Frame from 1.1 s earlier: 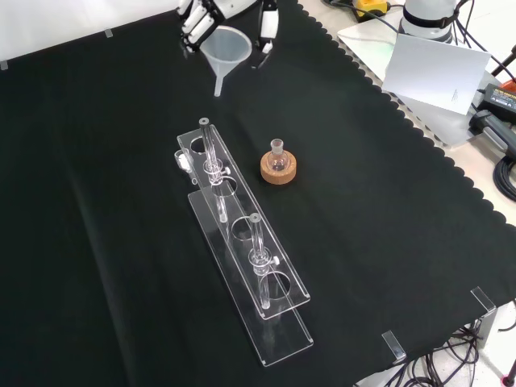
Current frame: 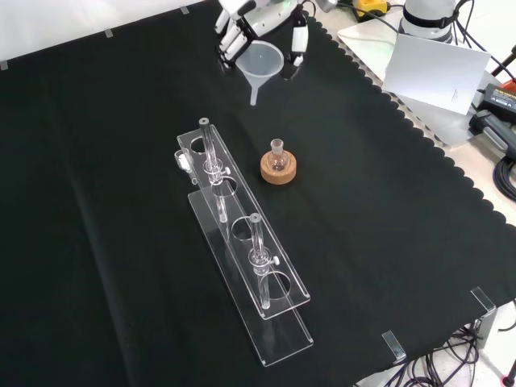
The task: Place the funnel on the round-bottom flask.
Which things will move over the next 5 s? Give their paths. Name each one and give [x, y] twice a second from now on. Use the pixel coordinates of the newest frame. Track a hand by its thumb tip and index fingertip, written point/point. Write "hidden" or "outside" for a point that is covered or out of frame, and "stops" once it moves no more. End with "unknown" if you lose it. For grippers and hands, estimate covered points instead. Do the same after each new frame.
translucent plastic funnel: [259, 68] [268, 83] [273, 92] [275, 98] [278, 103] [281, 108] [283, 113] [278, 113] [279, 115] [280, 120] [281, 124]
white five-fingered robot hand: [286, 77]/[227, 72] [294, 93]/[238, 90] [298, 102]/[243, 100] [301, 107]/[246, 107] [304, 111]/[249, 112] [307, 116]/[252, 117] [308, 121]/[254, 122] [303, 121]/[249, 121] [305, 123]/[250, 124] [307, 129]/[252, 131] [307, 133]/[253, 135]

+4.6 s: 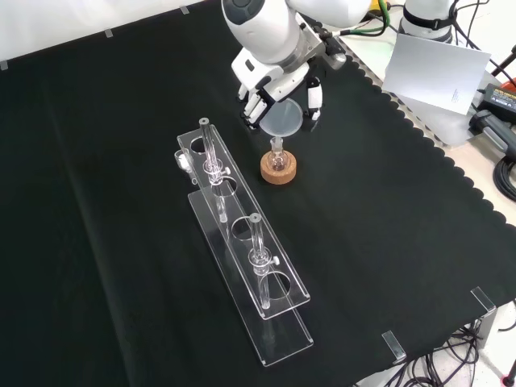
white five-fingered robot hand: [307, 131]/[252, 133] [307, 133]/[253, 136] [307, 136]/[253, 139] [306, 137]/[252, 140] [304, 136]/[250, 139] [303, 137]/[249, 140] [303, 137]/[249, 141] [302, 136]/[248, 142] [304, 134]/[245, 139] [307, 131]/[242, 132] [308, 123]/[238, 118]

